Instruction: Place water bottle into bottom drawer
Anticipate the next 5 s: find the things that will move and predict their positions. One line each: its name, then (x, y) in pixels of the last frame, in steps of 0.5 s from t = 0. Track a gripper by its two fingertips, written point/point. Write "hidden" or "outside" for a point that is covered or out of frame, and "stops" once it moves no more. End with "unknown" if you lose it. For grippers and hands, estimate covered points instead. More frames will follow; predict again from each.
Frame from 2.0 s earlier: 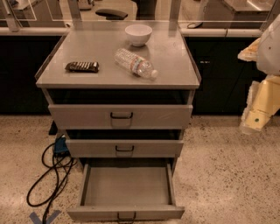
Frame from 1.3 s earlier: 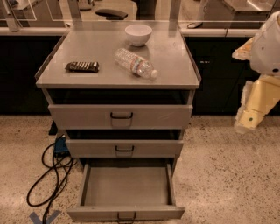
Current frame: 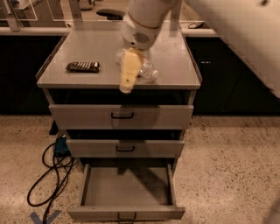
clear plastic water bottle: (135, 64) (135, 64) (135, 64) (135, 64) (135, 64) (135, 64) (135, 64) (135, 64) (135, 64) (132, 63) (129, 62)
robot gripper with yellow fingers: (125, 90)/(124, 42) (109, 75)/(114, 34) (117, 73)/(123, 34) (134, 68)/(143, 31) (141, 67)/(151, 31) (144, 64)/(154, 33) (146, 63)/(155, 33) (144, 67)/(152, 37) (138, 75)/(147, 45) (136, 78)/(145, 48) (136, 78)/(143, 53)

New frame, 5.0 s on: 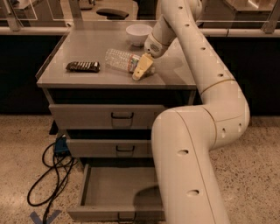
clear plastic water bottle: (129, 62) (129, 61) (130, 60) (143, 49) (169, 29) (190, 21) (199, 21) (194, 41) (188, 60) (182, 90) (181, 98)
robot gripper with yellow fingers: (136, 78)/(143, 53) (136, 75)/(141, 56) (137, 71)/(141, 56) (150, 62)/(154, 45) (176, 46)/(181, 28) (196, 43)/(201, 22) (206, 45)/(211, 22) (201, 65)/(208, 43) (196, 85)/(204, 64) (191, 113)/(197, 95) (190, 120)/(197, 103)

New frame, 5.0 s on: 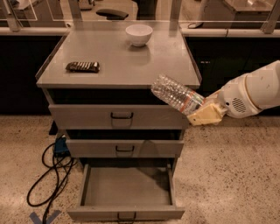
clear plastic water bottle: (181, 98) (175, 124) (158, 166) (151, 182) (149, 187) (146, 183) (140, 175) (141, 175) (142, 173) (142, 171) (142, 170)
robot gripper with yellow fingers: (190, 120)/(197, 103) (183, 146)/(189, 130) (165, 187)/(171, 173) (156, 202)/(162, 189) (153, 207)/(159, 194) (150, 202)/(156, 190) (142, 192)/(147, 181) (143, 192)/(148, 181) (144, 189)/(149, 179) (144, 186)/(149, 177) (143, 185)/(148, 176)

